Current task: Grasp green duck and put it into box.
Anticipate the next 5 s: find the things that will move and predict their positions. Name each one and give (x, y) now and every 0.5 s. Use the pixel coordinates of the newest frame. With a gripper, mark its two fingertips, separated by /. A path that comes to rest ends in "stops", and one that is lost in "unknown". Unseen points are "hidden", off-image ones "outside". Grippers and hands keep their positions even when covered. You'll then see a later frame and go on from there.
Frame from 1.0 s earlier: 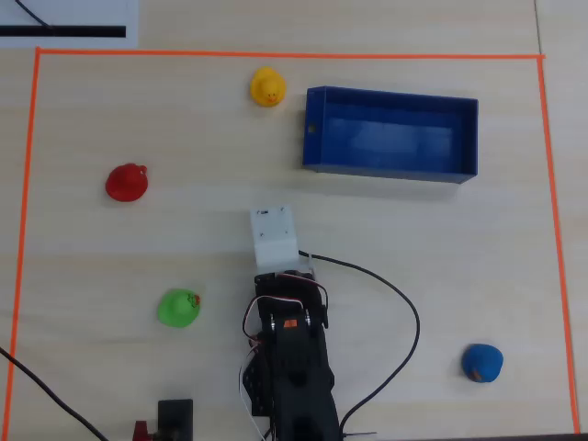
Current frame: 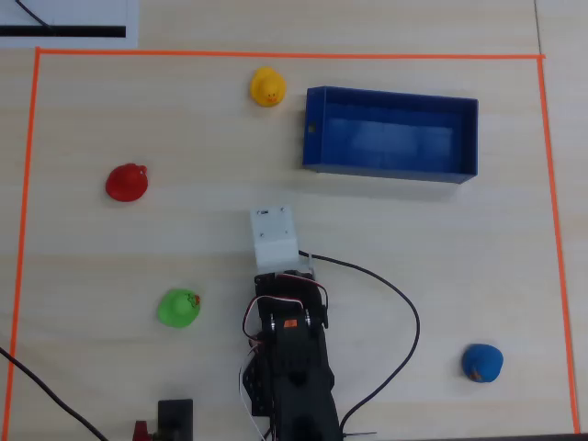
green rubber duck: (179, 308) (179, 308) (179, 308) (179, 308) hidden hidden hidden hidden hidden hidden (224, 180)
gripper: (283, 274)/(279, 275) (283, 274)/(279, 275) (283, 274)/(279, 275) (276, 275)/(270, 277) (187, 276)/(164, 294) (190, 294)/(156, 318) (195, 288)/(161, 308) (198, 298)/(162, 315) (198, 290)/(188, 294) (185, 264)/(178, 267) (279, 122)/(271, 122)

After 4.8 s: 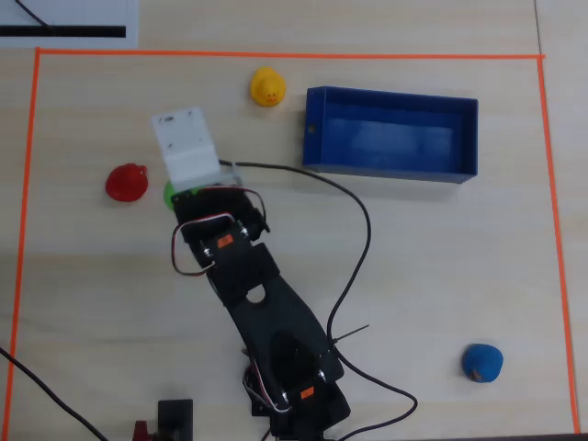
green rubber duck: (186, 194) (282, 159) (378, 123) (420, 117) (428, 130) (435, 143) stops
gripper: (207, 182)/(199, 183) (395, 103)/(388, 99) (425, 111)/(419, 107) (441, 129)/(436, 125) (452, 142)/(441, 134) (459, 123)/(447, 114) (376, 101)/(376, 101) (327, 230)/(327, 230) (313, 263)/(313, 263) (297, 267)/(297, 267) (295, 275)/(295, 275)

